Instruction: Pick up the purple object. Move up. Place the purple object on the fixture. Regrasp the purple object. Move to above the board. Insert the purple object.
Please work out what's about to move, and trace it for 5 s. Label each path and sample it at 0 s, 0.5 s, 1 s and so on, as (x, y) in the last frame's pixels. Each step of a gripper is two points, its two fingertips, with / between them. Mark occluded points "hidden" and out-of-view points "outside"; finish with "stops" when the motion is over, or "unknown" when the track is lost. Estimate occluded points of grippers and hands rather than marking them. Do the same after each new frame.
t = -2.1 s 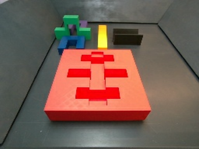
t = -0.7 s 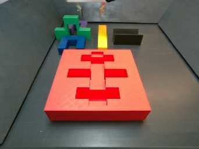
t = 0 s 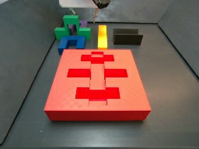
purple U-shaped block: (77, 27) (77, 27) (77, 27) (77, 27) (77, 27) (76, 27) (76, 27) (76, 27) (76, 24) (76, 17) hidden
gripper: (93, 22)/(76, 22) (92, 27)/(76, 27) (91, 30)/(75, 29) (90, 31)/(74, 30) (90, 31)/(74, 30) (86, 30)/(79, 30) (85, 30)/(78, 30) (85, 32)/(78, 31) (86, 30)/(79, 29) (87, 20)/(79, 20) (99, 4)/(91, 4)

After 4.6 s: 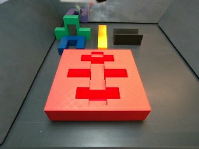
purple U-shaped block: (76, 15) hidden hidden hidden (109, 6) (118, 16) (123, 19) (124, 22) (127, 24) (130, 25) (130, 27)
gripper: (89, 17)/(81, 17) (102, 2)/(93, 1) outside outside (123, 7)/(114, 7) (132, 14)/(123, 14) (137, 18)/(127, 18) (138, 20)/(128, 19) (141, 21)/(132, 20) (144, 21)/(135, 22) (144, 24)/(135, 25)

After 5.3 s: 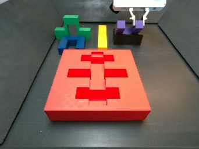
gripper: (143, 26)/(134, 26) (148, 26)/(128, 27) (154, 20)/(134, 21) (155, 20)/(134, 20) (154, 21)/(134, 21) (154, 20)/(133, 20) (155, 19)/(134, 20) (156, 19)/(134, 19) (148, 26)/(128, 27) (146, 28)/(126, 29) (146, 30)/(127, 31)

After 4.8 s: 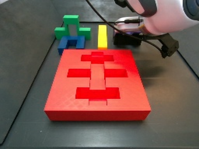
purple U-shaped block: (128, 32) (129, 32) (130, 31) (130, 30) (131, 29) (134, 12) hidden hidden hidden hidden (86, 4)
gripper: (145, 30)/(126, 31) (147, 29)/(128, 30) (142, 28)/(134, 29) (143, 27)/(135, 27) (144, 27)/(136, 27) (151, 5)/(141, 6) outside outside outside outside outside

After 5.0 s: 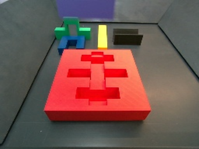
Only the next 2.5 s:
purple U-shaped block: (86, 4) (100, 32) (100, 66) (99, 71) (98, 77) (97, 81)
gripper: outside (130, 17)/(109, 18) (128, 56)/(108, 57) (124, 65)/(105, 65) (123, 71)/(104, 71) (122, 75)/(104, 75)

